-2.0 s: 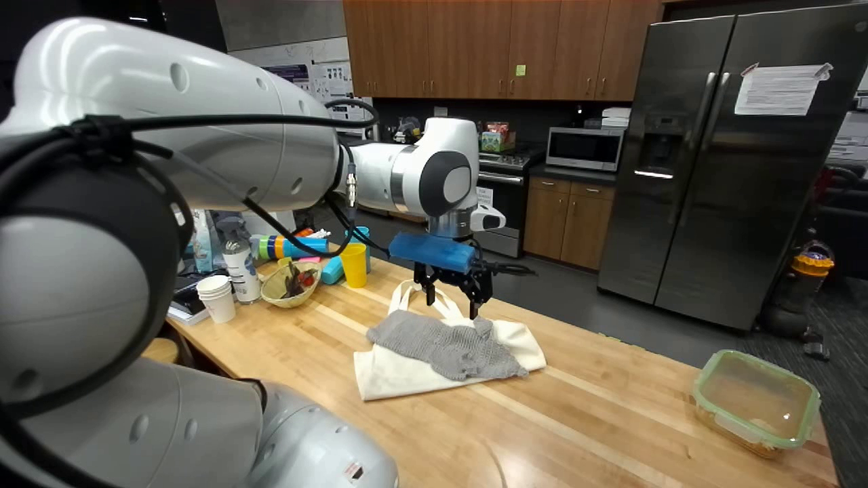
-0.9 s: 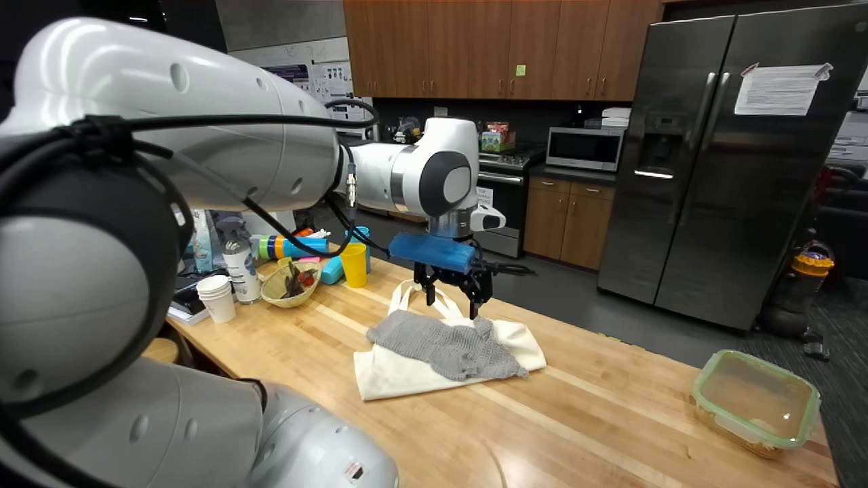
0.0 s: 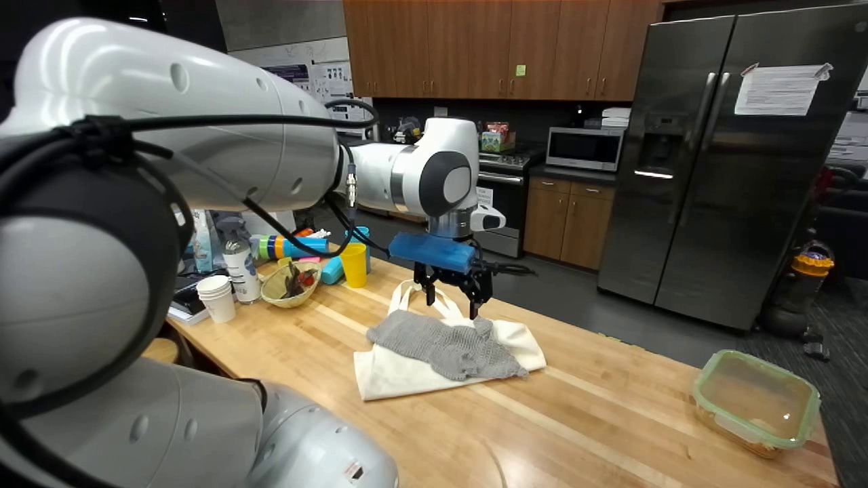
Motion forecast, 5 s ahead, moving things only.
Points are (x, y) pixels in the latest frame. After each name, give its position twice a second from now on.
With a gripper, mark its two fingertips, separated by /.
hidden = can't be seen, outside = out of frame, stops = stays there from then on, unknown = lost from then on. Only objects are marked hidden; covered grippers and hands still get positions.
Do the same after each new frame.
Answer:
gripper: (472, 318)/(433, 305) (472, 318)/(433, 305) (472, 318)/(433, 305) (472, 318)/(433, 305) (468, 318)/(429, 307) (424, 320)/(387, 316) (403, 324)/(368, 324) (404, 324)/(368, 324) (404, 324)/(368, 324) (403, 324)/(367, 324) (405, 304)/(371, 303)

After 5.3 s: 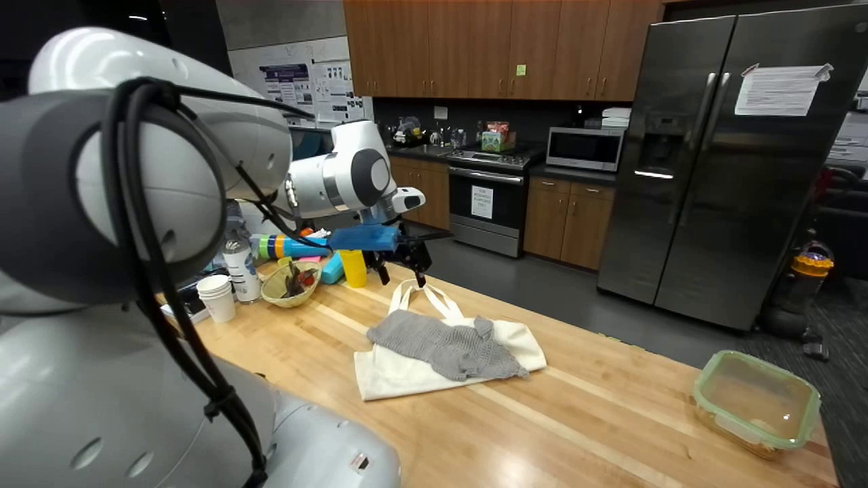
gripper: (422, 286)/(389, 284) (460, 270)/(427, 269) (456, 286)/(425, 285) (456, 286)/(425, 285) (478, 318)/(448, 313) (499, 337)/(470, 325) (492, 334)/(473, 326) (480, 319)/(478, 318) (475, 315)/(473, 315) stops

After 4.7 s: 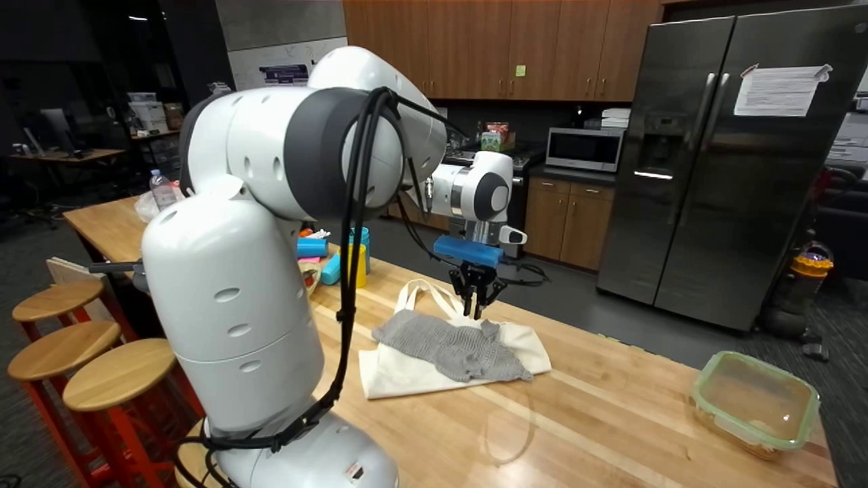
gripper: (477, 319)/(467, 315) (477, 319)/(467, 315) (475, 320)/(457, 313) (475, 318)/(446, 302) (487, 337)/(462, 315) (488, 343)/(471, 322) (486, 326)/(481, 320) (484, 314)/(483, 313) (485, 318)/(478, 309) (496, 325)/(480, 303) (518, 328)/(503, 299)

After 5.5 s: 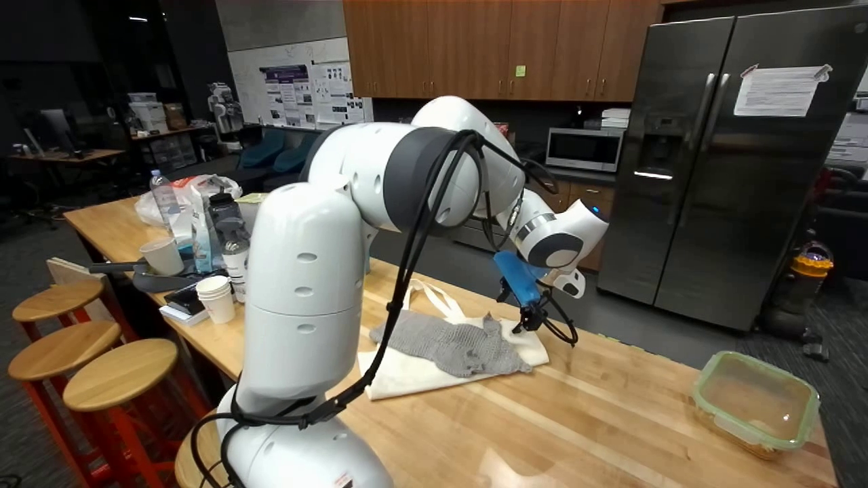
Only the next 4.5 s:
gray knitted cloth: (452, 344) (452, 344) (451, 342) (446, 342) (439, 346) (453, 347) (478, 352) (516, 358) stops
cream canvas tote bag: (448, 348) (448, 348) (447, 348) (442, 348) (434, 348) (448, 352) (473, 358) (509, 363) stops
gripper: (514, 331)/(499, 303) (516, 338)/(502, 311) (517, 332)/(511, 319) (509, 325)/(508, 324) (500, 330)/(499, 329) (514, 329)/(513, 328) (540, 329)/(539, 327) (586, 335)/(585, 334) (586, 337)/(585, 335) (589, 343)/(582, 331)

